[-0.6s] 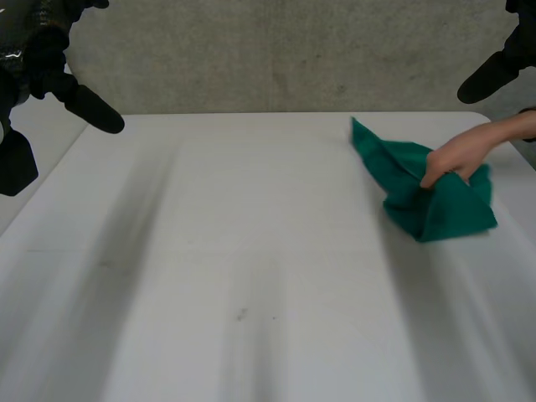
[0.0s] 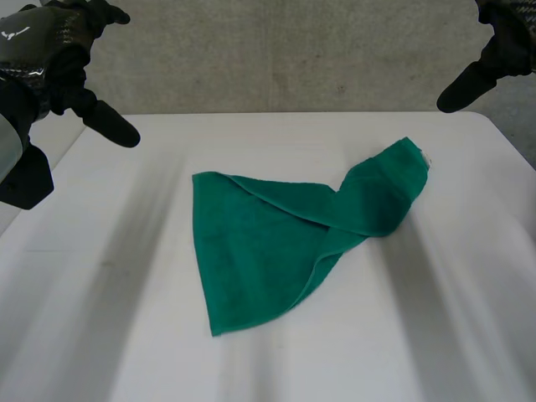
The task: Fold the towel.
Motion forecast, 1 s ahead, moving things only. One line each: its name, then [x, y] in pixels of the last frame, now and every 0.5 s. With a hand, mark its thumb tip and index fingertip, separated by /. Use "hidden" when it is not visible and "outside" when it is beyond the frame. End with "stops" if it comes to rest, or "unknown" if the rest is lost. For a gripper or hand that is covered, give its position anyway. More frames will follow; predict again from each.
left robot hand: [134, 142]/[126, 19] [166, 161]/[164, 57] [183, 183]/[188, 95]
right robot hand: [443, 106]/[479, 7] [407, 166]/[387, 76] [363, 210]/[349, 168]

